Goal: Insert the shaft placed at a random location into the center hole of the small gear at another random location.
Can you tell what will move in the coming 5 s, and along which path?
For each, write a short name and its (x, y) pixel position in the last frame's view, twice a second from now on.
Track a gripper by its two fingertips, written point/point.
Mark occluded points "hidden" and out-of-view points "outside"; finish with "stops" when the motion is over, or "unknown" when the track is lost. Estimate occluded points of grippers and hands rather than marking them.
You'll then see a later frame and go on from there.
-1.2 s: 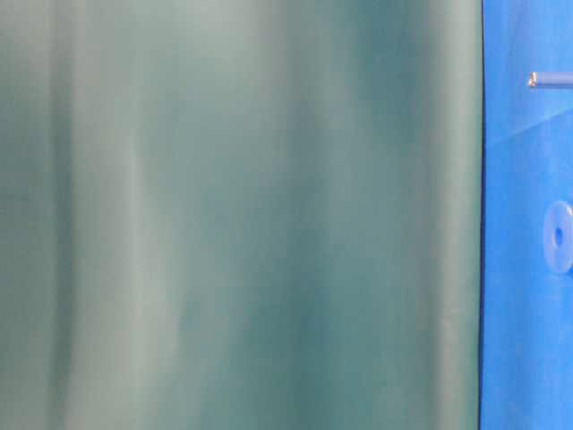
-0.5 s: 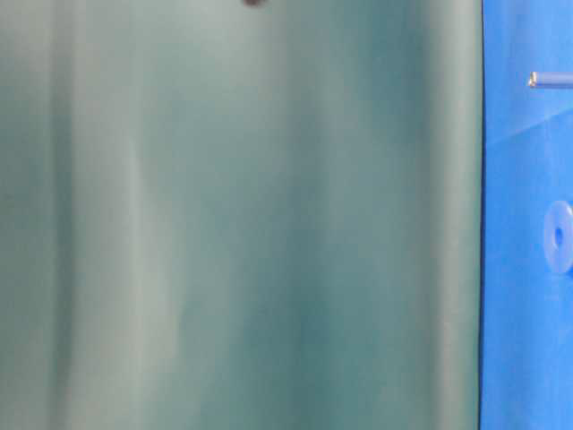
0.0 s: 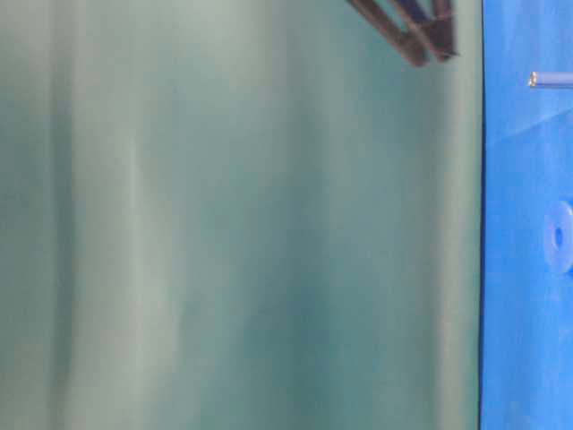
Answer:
light blue metal shaft: (562, 80) (562, 80) (562, 80) (562, 79) (479, 80) (468, 95) (488, 209) (491, 241) (516, 242) (541, 242) (566, 243)
black robot gripper: (449, 57)/(419, 63) (555, 96)/(516, 90) (555, 95)/(524, 90) (541, 94)/(530, 94) (453, 95)/(445, 94) (443, 110)/(436, 109) (461, 227)/(454, 223) (463, 260)/(456, 257) (493, 261)/(485, 258) (524, 262)/(515, 258) (554, 263)/(545, 259)

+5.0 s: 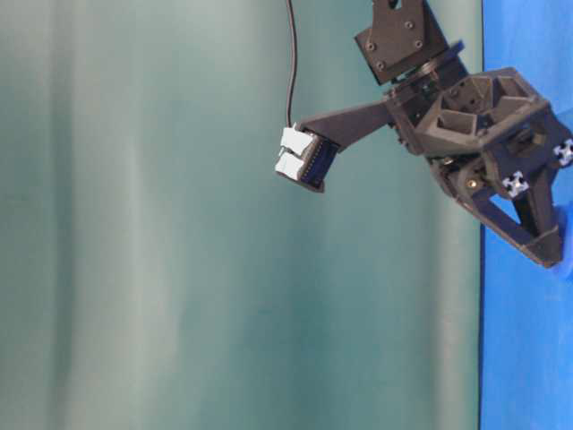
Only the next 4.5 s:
black robot gripper: (554, 263)/(545, 259) (555, 262)/(546, 259) (523, 272)/(503, 257) (474, 249)/(457, 237) (429, 193)/(415, 188) (411, 73)/(389, 83) (408, 30)/(386, 50) stops

